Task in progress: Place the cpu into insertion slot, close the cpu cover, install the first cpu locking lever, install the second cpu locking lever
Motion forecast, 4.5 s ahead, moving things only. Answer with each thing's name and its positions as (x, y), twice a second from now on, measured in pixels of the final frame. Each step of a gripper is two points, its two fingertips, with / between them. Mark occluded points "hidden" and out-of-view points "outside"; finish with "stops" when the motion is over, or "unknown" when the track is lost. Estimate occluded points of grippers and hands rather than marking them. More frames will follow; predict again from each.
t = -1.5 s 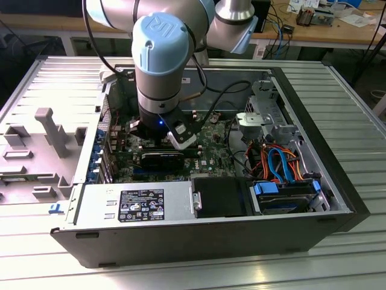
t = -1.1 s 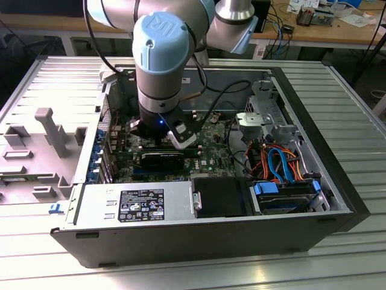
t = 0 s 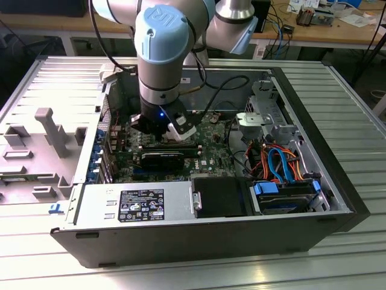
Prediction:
gripper: (159, 137)/(158, 137) (160, 135)/(159, 135) (162, 136)/(161, 136) (162, 132)/(162, 132) (162, 126)/(162, 126) (164, 126)/(163, 126) (167, 126)/(167, 126) (168, 124)/(167, 124) stops

